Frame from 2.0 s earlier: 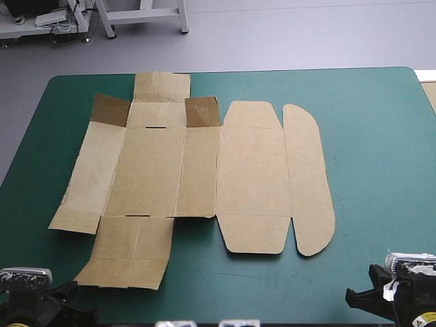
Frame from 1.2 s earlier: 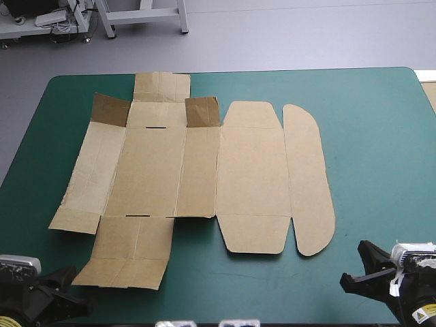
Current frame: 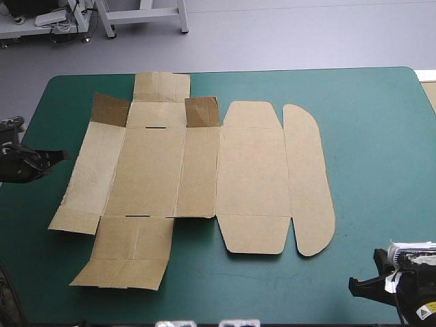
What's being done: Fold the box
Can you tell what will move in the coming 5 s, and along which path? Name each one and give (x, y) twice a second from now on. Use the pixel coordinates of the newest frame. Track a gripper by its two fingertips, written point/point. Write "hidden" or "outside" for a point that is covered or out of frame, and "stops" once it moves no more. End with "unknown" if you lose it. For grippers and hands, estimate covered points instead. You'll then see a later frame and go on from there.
brown cardboard box: (194, 177) (194, 177) (194, 177) (195, 177) (197, 178) (202, 178) (217, 176) (245, 201) (255, 220) (255, 227) (256, 228)
left gripper: (48, 161)/(52, 171) (48, 180)/(56, 181) (54, 188)/(64, 182) (72, 195)/(84, 187) (100, 186)/(109, 178) (108, 174)/(111, 173) (126, 149)/(129, 151) (176, 129)/(178, 148) (209, 134)/(209, 160) (218, 147)/(218, 170) (220, 149)/(220, 172)
right gripper: (351, 282)/(376, 250) (353, 283)/(379, 251) (354, 285)/(380, 253) (354, 285)/(380, 253) (354, 285)/(380, 254) (353, 285)/(379, 254) (351, 285)/(377, 254) (351, 283)/(376, 251) (361, 252)/(387, 221) (371, 167)/(394, 146) (363, 124)/(371, 113)

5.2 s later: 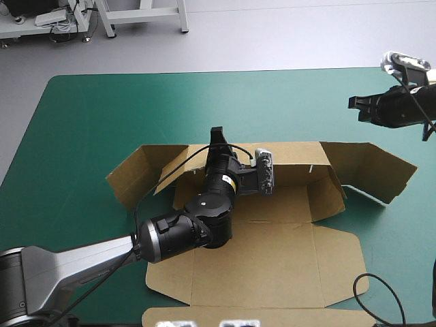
brown cardboard box: (256, 228) (256, 228) (254, 228) (251, 229) (250, 230) (250, 230) (249, 230) (241, 231) (238, 230) stops
right gripper: (358, 119)/(361, 112) (352, 141)/(355, 134) (354, 156)/(356, 149) (354, 163)/(357, 156) (358, 167)/(361, 160) (373, 170)/(375, 164) (375, 176)/(376, 170) (348, 199)/(349, 193) (328, 208)/(331, 204) (318, 210)/(328, 203) (316, 206)/(336, 196)

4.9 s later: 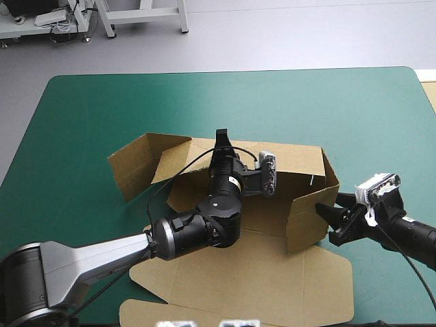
brown cardboard box: (238, 230) (238, 230) (238, 230) (239, 228) (243, 225) (243, 223) (244, 220) stops
left gripper: (223, 149)/(222, 172) (223, 149)/(222, 171) (223, 149)/(223, 171) (224, 148)/(223, 172) (226, 148)/(224, 176) (236, 150)/(230, 199) (215, 135)/(221, 198) (100, 87)/(154, 132) (47, 99)/(72, 115) (53, 127)/(66, 134) (52, 127)/(65, 135)
right gripper: (316, 206)/(336, 197) (317, 201)/(336, 193) (307, 202)/(326, 194) (306, 190)/(323, 186) (314, 179)/(326, 180) (315, 178)/(327, 180) (318, 177)/(330, 179) (315, 172)/(327, 172) (299, 151)/(309, 146) (299, 130)/(310, 125) (317, 135)/(327, 130)

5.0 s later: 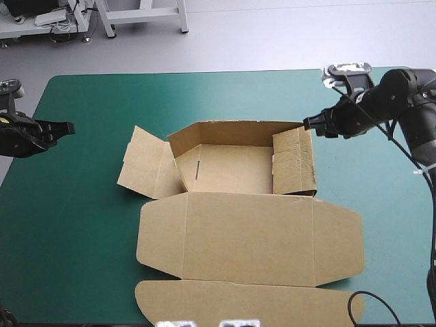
brown cardboard box: (247, 221) (245, 221) (242, 221) (235, 198) (223, 150) (233, 146) (233, 147) (228, 151) (221, 160) (213, 170) (214, 186)
left gripper: (52, 127)/(65, 135) (51, 128)/(63, 136) (50, 129)/(60, 137) (51, 124)/(57, 127) (64, 109)/(65, 101) (106, 93)/(108, 87) (134, 86)/(135, 81) (153, 84)/(151, 81) (150, 99)/(152, 98) (147, 113)/(151, 115) (150, 127)/(155, 129)
right gripper: (317, 135)/(328, 130) (308, 146)/(319, 140) (299, 156)/(310, 149) (299, 140)/(311, 134) (312, 92)/(324, 90) (316, 86)/(328, 85) (306, 87)/(318, 85) (287, 90)/(300, 88) (277, 96)/(289, 94) (266, 103)/(278, 100) (265, 122)/(276, 119)

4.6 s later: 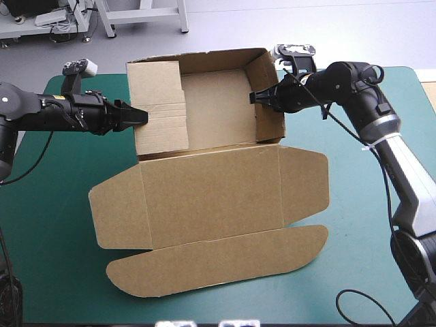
brown cardboard box: (210, 173) (215, 188) (219, 203) (223, 214) (224, 214) (224, 214) (249, 205) (284, 192) (318, 180) (337, 183) (357, 187)
left gripper: (144, 116)/(148, 118) (151, 129)/(156, 131) (157, 142)/(165, 144) (162, 153)/(174, 157) (162, 131)/(179, 138) (135, 86)/(145, 106) (110, 116)/(119, 146) (92, 181)/(103, 216) (74, 242)/(89, 280) (76, 246)/(90, 286) (77, 251)/(91, 292)
right gripper: (262, 106)/(275, 103) (265, 125)/(277, 122) (268, 145)/(278, 142) (268, 155)/(282, 151) (270, 120)/(290, 115) (277, 107)/(297, 103) (303, 108)/(320, 105) (336, 109)/(350, 107) (368, 111)/(378, 110) (376, 124)/(392, 118) (384, 137)/(405, 126)

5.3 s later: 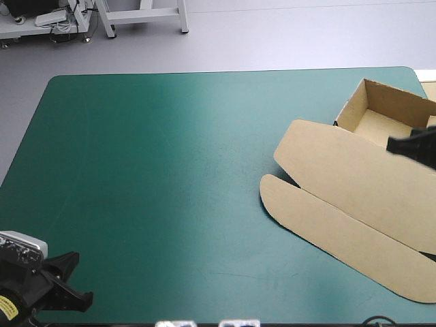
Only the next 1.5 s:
left gripper: (78, 254)/(91, 296) (101, 284)/(116, 326) (103, 286)/(118, 326) (104, 286)/(119, 326)
right gripper: (389, 146)/(415, 131) (354, 262)/(376, 239) (348, 282)/(371, 255) (347, 283)/(371, 256)

